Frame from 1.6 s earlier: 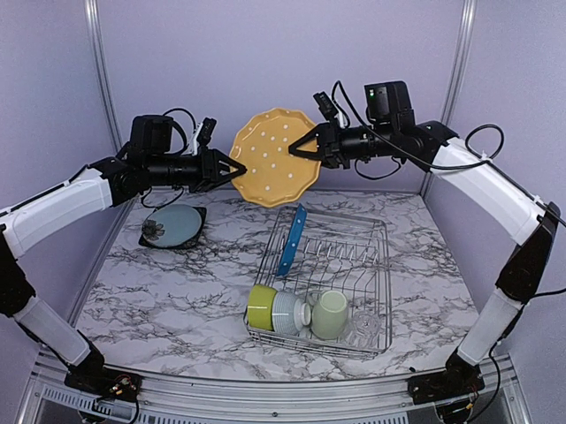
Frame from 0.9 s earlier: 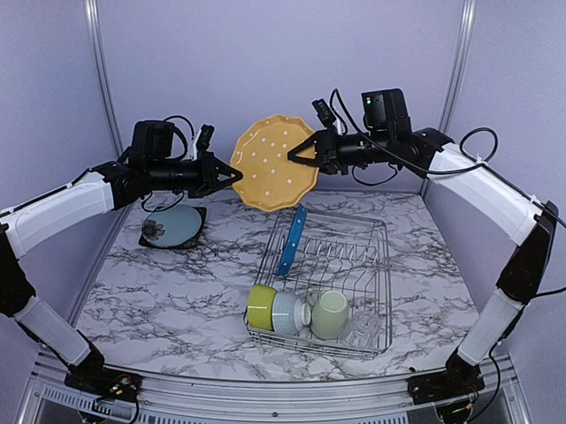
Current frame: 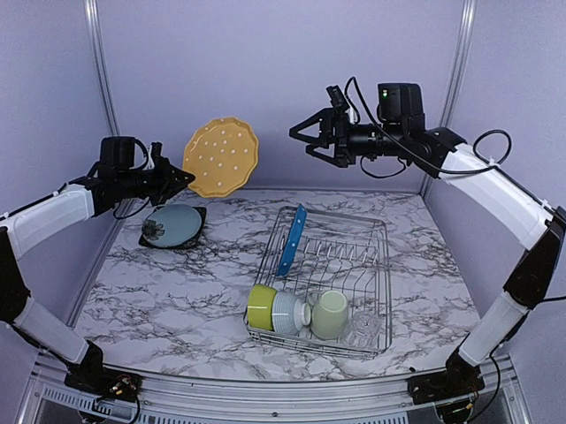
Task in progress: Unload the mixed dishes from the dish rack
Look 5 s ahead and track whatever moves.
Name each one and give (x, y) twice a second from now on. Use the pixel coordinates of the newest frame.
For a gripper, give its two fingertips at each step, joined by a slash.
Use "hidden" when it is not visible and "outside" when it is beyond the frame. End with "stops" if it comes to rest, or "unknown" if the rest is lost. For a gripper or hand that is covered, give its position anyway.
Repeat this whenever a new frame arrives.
yellow polka-dot plate: (220, 157) (188, 181) (166, 205) (171, 217) (172, 218) (171, 219) stops
robot's left gripper: (192, 179)/(193, 178) (152, 203)/(153, 202) (142, 221)/(143, 220) (148, 232)/(148, 232) (149, 231)/(150, 230) (148, 234)/(149, 233) (147, 235)/(149, 232) (140, 233)/(152, 219) (122, 211)/(143, 189) (116, 211)/(138, 189) (112, 214)/(135, 192)
robot's right gripper: (292, 133)/(308, 150) (299, 136)/(315, 153) (303, 137)/(319, 155) (307, 136)/(323, 154) (308, 135)/(325, 154) (308, 135)/(325, 154) (309, 135)/(325, 154) (309, 141)/(327, 160) (292, 176)/(318, 192) (291, 206)/(319, 221) (293, 218)/(317, 232)

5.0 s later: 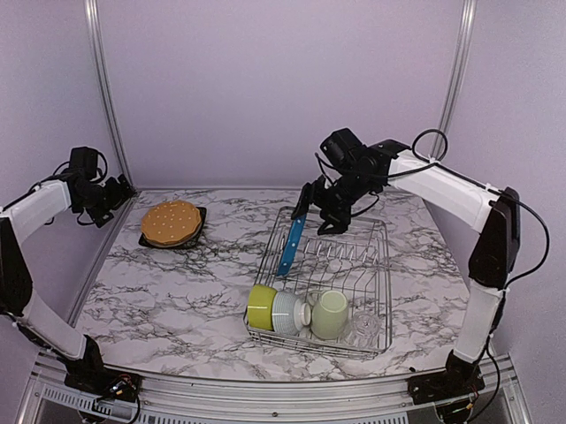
blue polka-dot plate: (292, 240) (292, 240) (292, 240) (293, 242) (296, 244) (300, 242) (301, 240) (302, 239) (298, 234) (300, 207) (298, 182)
robot's left gripper: (112, 215)/(135, 193) (111, 219)/(133, 198) (111, 223)/(134, 201) (111, 224)/(134, 202) (112, 223)/(134, 201) (113, 222)/(135, 200) (114, 222)/(136, 200) (114, 222)/(136, 200) (115, 223)/(136, 201) (115, 223)/(136, 201) (119, 201)/(140, 179)
robot's right gripper: (292, 218)/(317, 233) (289, 224)/(311, 238) (286, 229)/(303, 241) (285, 230)/(299, 239) (293, 232)/(304, 238) (297, 231)/(307, 236) (300, 229)/(308, 233) (302, 227)/(310, 231) (298, 222)/(307, 226) (304, 200)/(313, 204) (314, 171)/(321, 176)

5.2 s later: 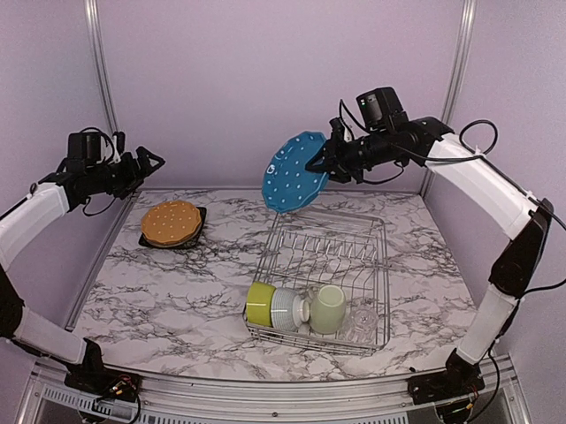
blue polka-dot plate: (295, 171) (275, 169) (266, 168) (262, 168) (261, 176) (244, 182) (202, 184) (173, 190) (169, 206) (169, 212) (170, 217)
robot's left gripper: (143, 180)/(163, 162) (191, 158)/(207, 151) (213, 177)/(226, 174) (222, 176)/(229, 173) (226, 176)/(227, 175) (218, 190)/(219, 189) (168, 198)/(169, 197) (141, 203)/(142, 202) (142, 218)/(143, 217) (140, 225)/(141, 224) (141, 226)/(142, 225)
robot's right gripper: (306, 167)/(313, 172) (289, 166)/(294, 171) (283, 164)/(286, 169) (279, 164)/(282, 169) (282, 168)/(284, 173) (290, 146)/(300, 166) (298, 154)/(318, 170) (343, 141)/(369, 156) (353, 146)/(377, 162) (347, 152)/(369, 170) (346, 150)/(365, 169)

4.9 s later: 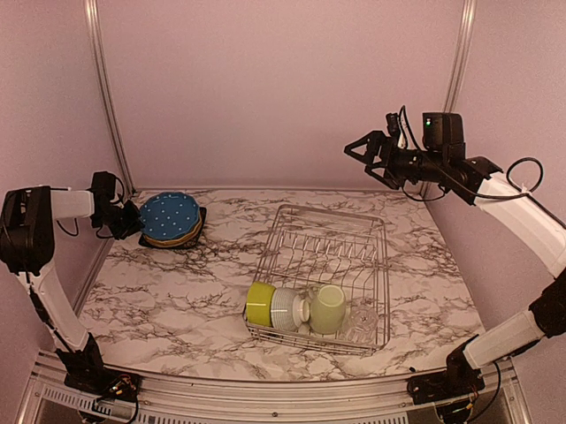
robot's left gripper: (141, 226)/(142, 225) (140, 224)/(143, 220) (136, 218)/(141, 212) (135, 219)/(139, 216) (138, 226)/(140, 225) (130, 228)/(142, 218) (123, 200)/(147, 183) (135, 198)/(160, 183) (133, 198)/(158, 183) stops
robot's right gripper: (346, 150)/(365, 169) (343, 152)/(362, 171) (341, 154)/(360, 172) (341, 159)/(360, 177) (342, 160)/(361, 179) (341, 161)/(360, 180) (326, 181)/(348, 190) (308, 256)/(334, 246) (317, 311)/(346, 288) (318, 314)/(345, 288) (317, 320)/(341, 295)

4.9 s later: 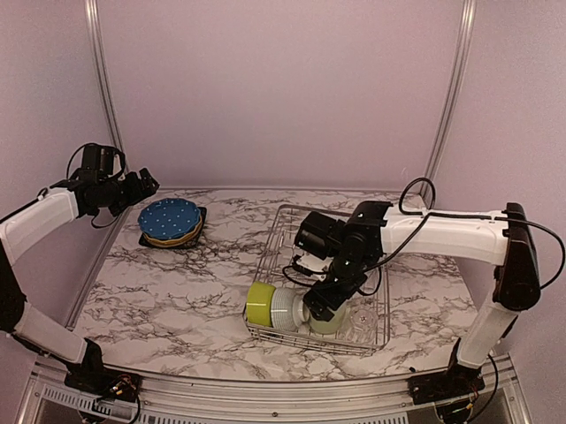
pale green mug: (327, 309) (328, 308) (327, 300) (314, 269) (302, 238) (289, 198) (286, 169) (282, 145) (275, 148) (270, 148) (268, 145)
robot's left gripper: (131, 200)/(157, 185) (131, 202)/(157, 187) (131, 202)/(157, 187) (134, 199)/(159, 183) (144, 189)/(168, 174) (174, 172)/(191, 157) (202, 146)/(212, 131) (235, 153)/(236, 145) (256, 151)/(252, 146) (260, 146)/(260, 146) (259, 141)/(259, 140)
robot's right gripper: (316, 317)/(340, 292) (317, 321)/(341, 296) (316, 313)/(337, 292) (312, 290)/(334, 270) (302, 255)/(325, 236) (265, 179)/(289, 164) (282, 170)/(306, 146) (273, 163)/(294, 138) (264, 167)/(282, 142) (259, 168)/(274, 143) (266, 159)/(289, 132)

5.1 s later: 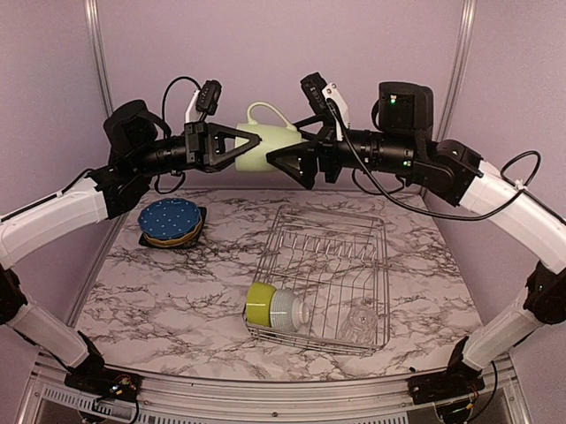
pale green mug: (268, 144) (232, 135) (221, 183) (222, 195) (224, 208) (222, 211) (221, 217) (225, 223) stops
robot's left gripper: (258, 140)/(258, 139) (234, 131)/(235, 130) (229, 183)/(231, 184) (232, 203)/(234, 203) (232, 212)/(234, 212) (230, 213)/(232, 213) (229, 219)/(230, 220) (227, 220)/(233, 223) (221, 216)/(233, 221) (213, 190)/(232, 198) (204, 204)/(224, 210)
robot's right gripper: (268, 157)/(292, 131) (282, 164)/(308, 139) (285, 170)/(313, 145) (285, 173)/(313, 149) (281, 179)/(308, 155) (281, 178)/(308, 154) (281, 177)/(308, 154) (281, 176)/(308, 155) (281, 176)/(308, 155) (282, 176)/(310, 156) (296, 190)/(324, 172)

